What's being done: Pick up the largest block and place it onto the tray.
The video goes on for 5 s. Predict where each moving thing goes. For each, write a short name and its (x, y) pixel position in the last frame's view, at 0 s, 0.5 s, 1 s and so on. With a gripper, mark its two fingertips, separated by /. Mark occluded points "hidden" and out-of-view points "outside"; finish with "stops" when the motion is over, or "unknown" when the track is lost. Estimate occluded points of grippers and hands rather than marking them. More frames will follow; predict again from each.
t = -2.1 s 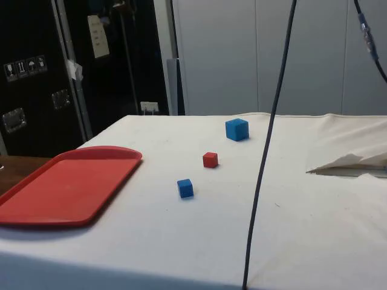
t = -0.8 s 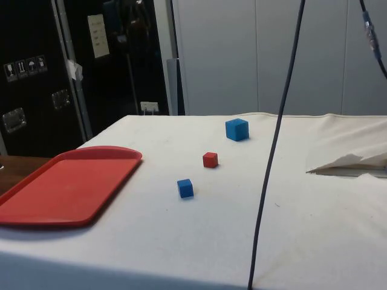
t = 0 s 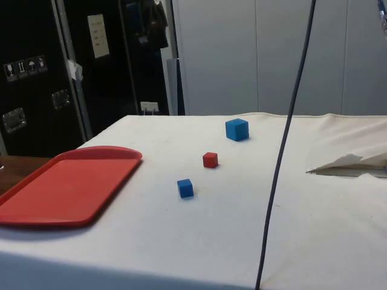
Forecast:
black robot gripper: (149, 53)/(164, 47) (168, 63)/(181, 57) (184, 71)/(195, 65) (201, 78)/(209, 71) (213, 84)/(220, 76) (219, 90)/(226, 81) (228, 97)/(234, 88) (230, 109)/(238, 98) (230, 121)/(241, 109) (231, 130)/(244, 118) (233, 133)/(243, 124)

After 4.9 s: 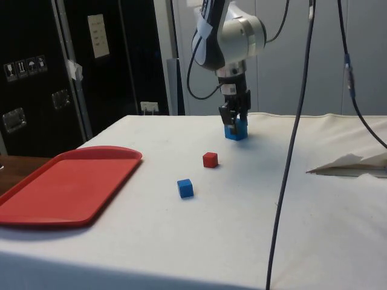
large blue cube: (236, 129) (230, 126) (221, 120) (206, 111) (190, 105) (178, 104) (165, 104) (153, 104) (134, 105) (114, 109) (101, 125)
black robot gripper: (234, 134)/(244, 125) (229, 130)/(238, 122) (220, 124)/(230, 117) (204, 116)/(215, 110) (189, 110)/(201, 105) (177, 109)/(188, 104) (164, 108)/(176, 104) (152, 109)/(164, 104) (134, 111)/(146, 106) (113, 115)/(126, 110) (100, 132)/(113, 124)

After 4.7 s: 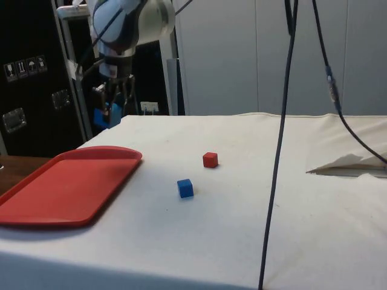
large blue cube: (108, 115) (96, 132) (88, 144) (84, 150) (82, 156) (80, 164) (79, 172) (79, 176) stops
black robot gripper: (106, 121)/(119, 115) (95, 139)/(108, 131) (87, 152)/(100, 143) (83, 157)/(97, 148) (81, 163)/(95, 153) (79, 170)/(94, 160) (77, 178)/(92, 167) (76, 179)/(94, 167) (72, 178)/(95, 163) (64, 163)/(90, 149) (54, 141)/(82, 129)

